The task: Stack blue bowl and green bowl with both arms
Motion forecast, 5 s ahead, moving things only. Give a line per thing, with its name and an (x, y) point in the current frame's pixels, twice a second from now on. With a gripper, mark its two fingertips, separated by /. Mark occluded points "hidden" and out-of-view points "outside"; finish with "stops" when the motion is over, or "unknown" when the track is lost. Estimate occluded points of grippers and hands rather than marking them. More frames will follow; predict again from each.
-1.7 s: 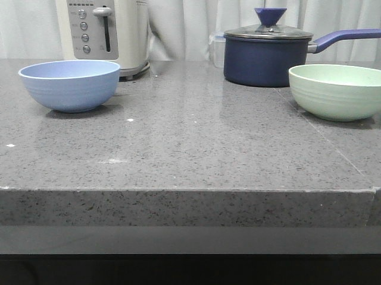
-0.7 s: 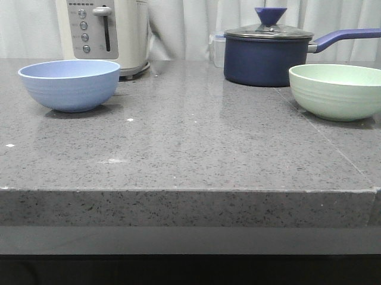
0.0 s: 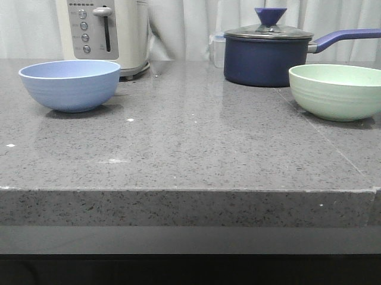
green bowl: (340, 92) (340, 92) (340, 92) (340, 92) (340, 92) (342, 92) (344, 84) (296, 54) (214, 76) (198, 92) (198, 93)
right gripper: outside outside outside outside outside (378, 76)/(380, 80) (377, 77)/(380, 81) (328, 47)/(338, 52) (246, 70)/(254, 74) (229, 81)/(240, 82) (253, 28)/(269, 28)

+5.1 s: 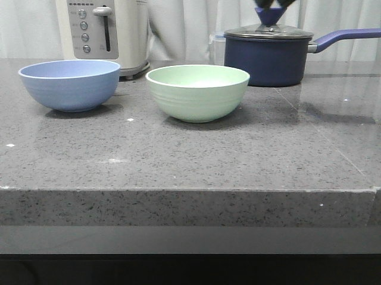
blue bowl: (70, 85) (70, 85) (70, 85) (70, 85) (70, 85) (70, 85) (70, 85) (70, 85) (70, 85) (99, 72) (149, 51)
left gripper: outside outside outside outside outside outside (11, 73)/(57, 71) (13, 76)/(58, 74) (22, 80)/(52, 77) (56, 69)/(74, 66) (104, 48)/(120, 44)
right gripper: (263, 9)/(280, 9) (298, 52)/(307, 59) (274, 95)/(287, 104) (264, 97)/(276, 106) (257, 99)/(268, 108) stops

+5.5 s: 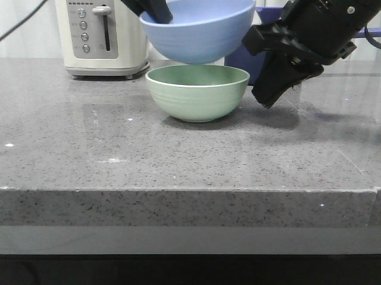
blue bowl: (199, 29) (200, 50) (198, 57) (198, 72) (198, 76) stops
left gripper: (153, 26)/(167, 23) (158, 49)/(170, 46) (157, 54)/(169, 52) (154, 62)/(177, 59) outside outside outside outside outside outside outside
right gripper: (257, 99)/(268, 108) (257, 99)/(268, 108) (257, 99)/(268, 108) (257, 99)/(268, 108) (257, 99)/(268, 108) (257, 99)/(268, 108) (259, 97)/(271, 106) (274, 84)/(287, 94) outside outside outside

